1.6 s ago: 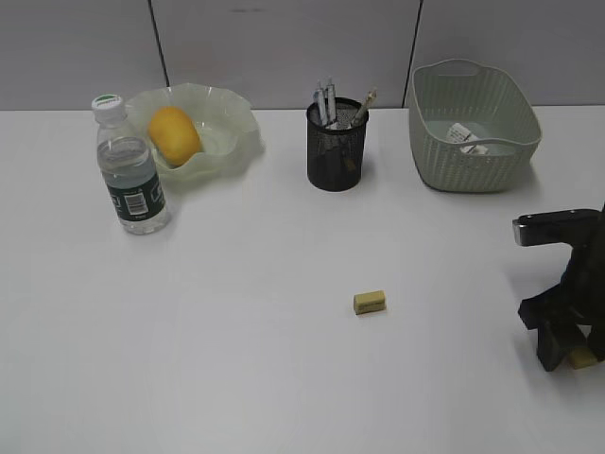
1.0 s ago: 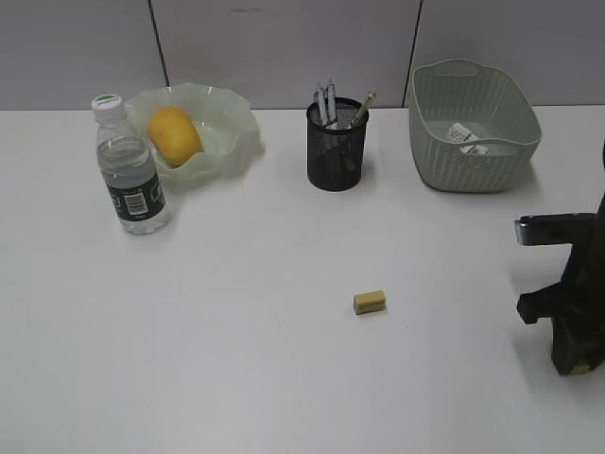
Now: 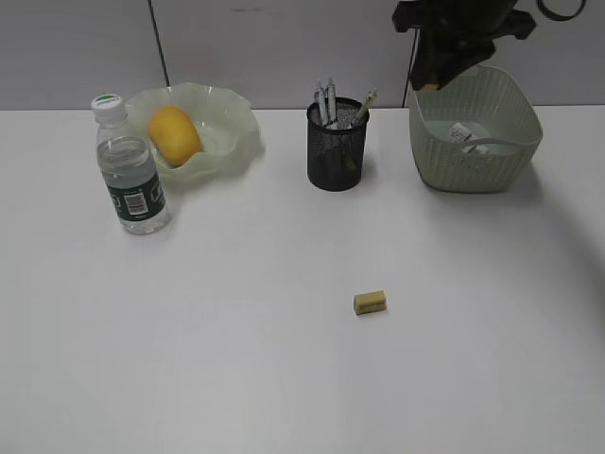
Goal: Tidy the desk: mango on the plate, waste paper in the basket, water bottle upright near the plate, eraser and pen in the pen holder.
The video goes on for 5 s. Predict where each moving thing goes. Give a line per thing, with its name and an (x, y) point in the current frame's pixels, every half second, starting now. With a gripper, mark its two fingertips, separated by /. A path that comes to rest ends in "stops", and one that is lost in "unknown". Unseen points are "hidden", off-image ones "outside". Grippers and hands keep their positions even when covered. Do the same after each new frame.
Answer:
small yellow eraser: (428, 84) (383, 82) (353, 82) (346, 85) hidden hidden hidden hidden hidden hidden hidden
robot's right gripper: (414, 84)/(432, 84) (353, 97)/(368, 95) (342, 72)/(356, 71) (336, 85)/(350, 83) (325, 94)/(355, 91) (323, 76)/(359, 73) (386, 4)/(426, 3) outside (556, 43)/(603, 43) outside outside

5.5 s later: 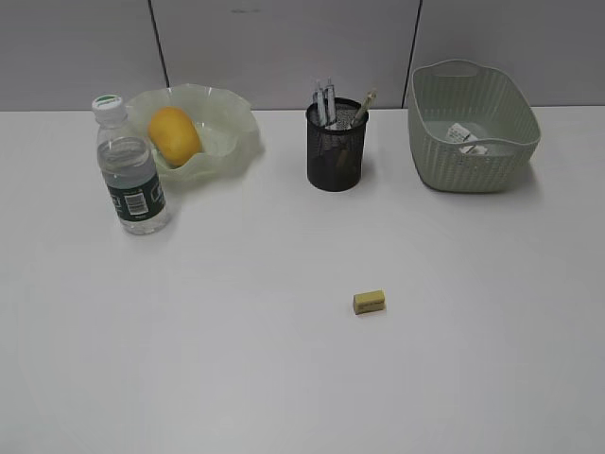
robot's left gripper: outside outside outside outside outside outside outside (40, 215)/(77, 230) (233, 207)/(247, 237) (340, 238)/(347, 269) (366, 267)/(372, 298)

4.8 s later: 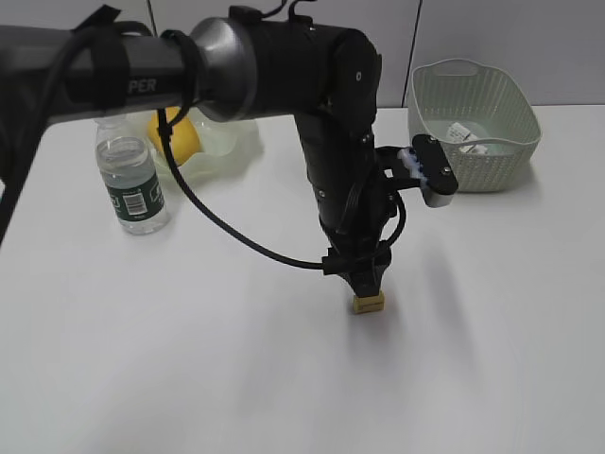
small yellow eraser: (370, 302) (370, 302) (370, 302) (375, 225) (373, 106) hidden hidden hidden hidden hidden hidden
robot's left gripper: (362, 257)/(368, 289) (369, 278)/(375, 309) (368, 295)/(371, 309) (368, 255)/(371, 263) (379, 90)/(387, 93) (347, 41)/(355, 42) (342, 62)/(350, 63) (340, 83)/(348, 85) (338, 104)/(345, 106) (323, 100)/(357, 107) (313, 45)/(353, 51)

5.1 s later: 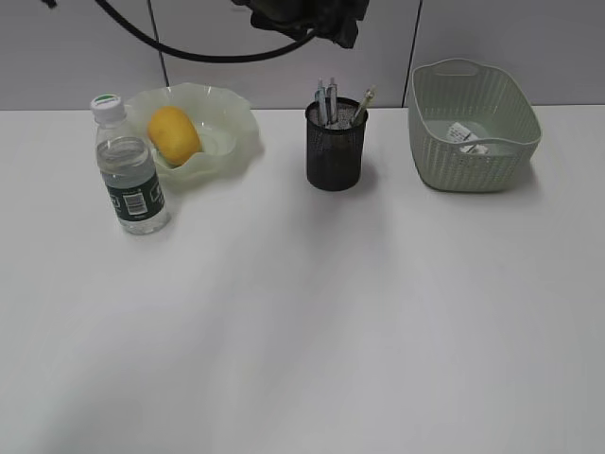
robot's left gripper: (307, 30)/(349, 36) outside (27, 1)/outside outside/(46, 7) outside outside stops

